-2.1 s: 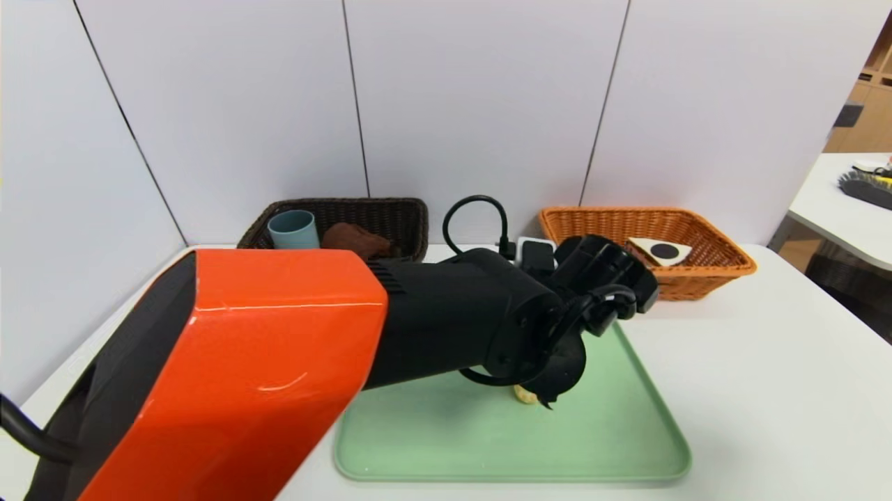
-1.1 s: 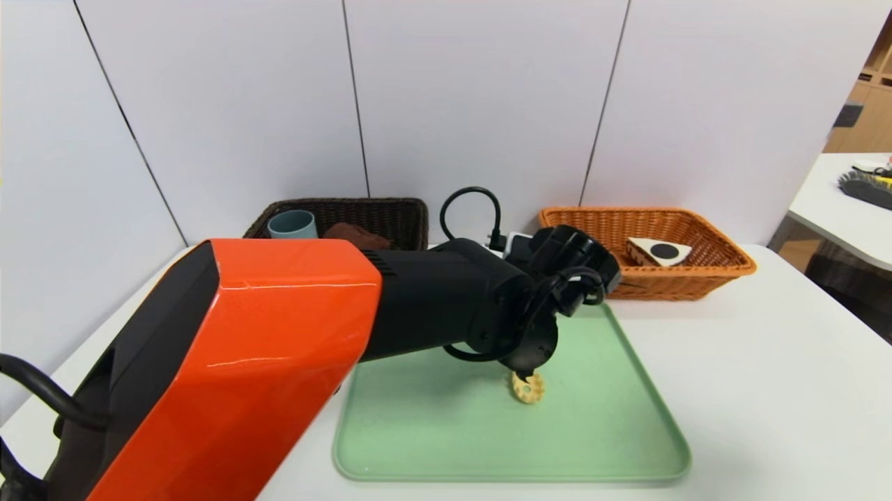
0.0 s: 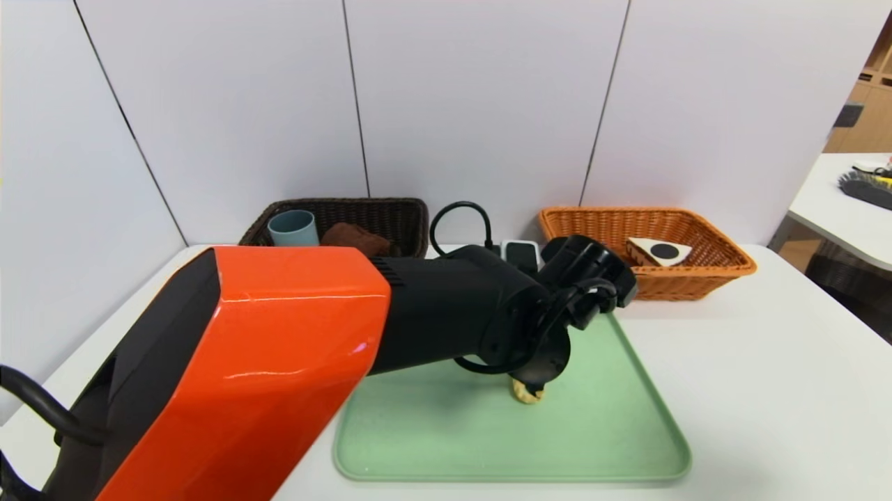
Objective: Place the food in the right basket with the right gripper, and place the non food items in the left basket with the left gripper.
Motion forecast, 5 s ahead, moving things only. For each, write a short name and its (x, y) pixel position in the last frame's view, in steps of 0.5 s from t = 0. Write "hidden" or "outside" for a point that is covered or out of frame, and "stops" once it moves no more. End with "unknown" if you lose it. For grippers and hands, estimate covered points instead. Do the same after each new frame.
yellow pasta spoon with green handle: (517, 358) (517, 358) (517, 358) (517, 358) (517, 358) (517, 358) (517, 358) (516, 357) (505, 355) (504, 351) (493, 277)
robot's left gripper: (509, 329) (509, 338) (508, 337) (504, 337) (506, 338) (504, 340) (505, 340) (505, 342) (505, 342) (504, 340) (503, 275)

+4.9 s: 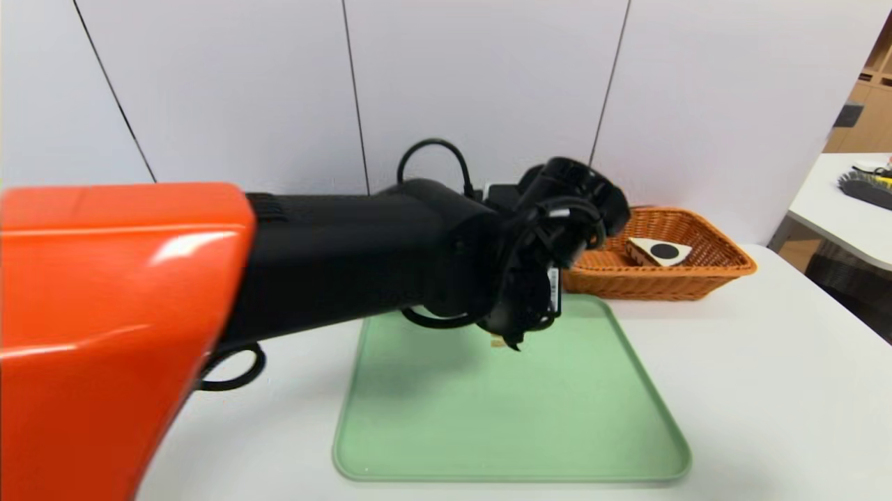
yellow pasta spoon with green handle: (502, 295) (434, 159) (408, 179) (386, 186) (367, 182) (357, 210) (350, 220) (349, 227) (360, 233) stops
robot's left gripper: (505, 290) (439, 152) (404, 160) (383, 183) (366, 182) (355, 207) (347, 215) (350, 224) (351, 228) (350, 210) (305, 144)

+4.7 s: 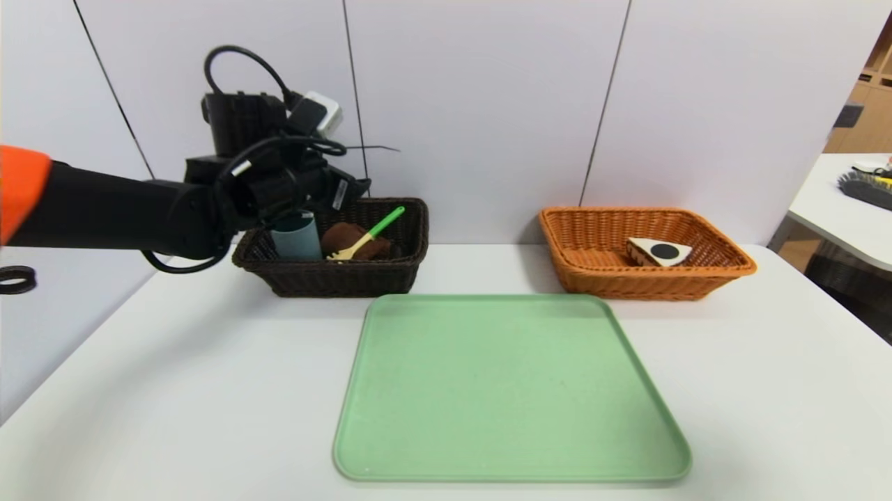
robot's left gripper: (341, 174) (242, 145) (15, 202) outside outside outside outside outside outside stops

